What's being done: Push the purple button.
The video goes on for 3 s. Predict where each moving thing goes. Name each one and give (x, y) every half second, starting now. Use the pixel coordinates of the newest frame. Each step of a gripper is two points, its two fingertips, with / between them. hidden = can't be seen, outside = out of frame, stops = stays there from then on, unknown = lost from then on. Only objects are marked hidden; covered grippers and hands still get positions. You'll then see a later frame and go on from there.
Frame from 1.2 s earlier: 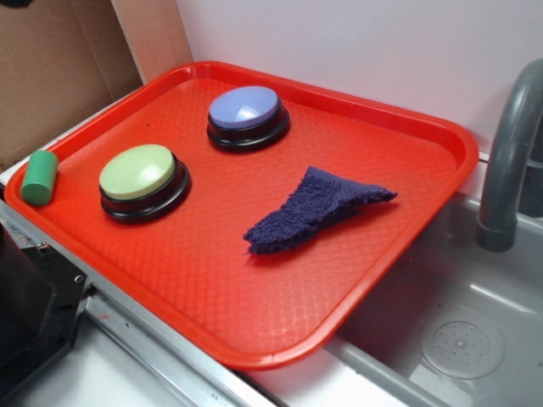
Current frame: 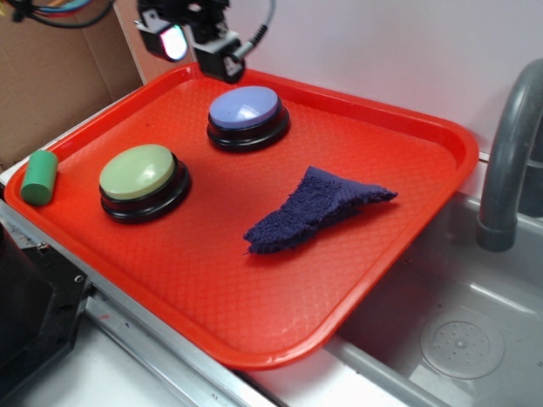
robot's right gripper: (183, 66)/(230, 80) (213, 96)/(259, 110) (229, 102)/(276, 113) (182, 55)/(230, 71) (161, 18)/(209, 33) (152, 15)/(198, 30) (129, 21)/(177, 34)

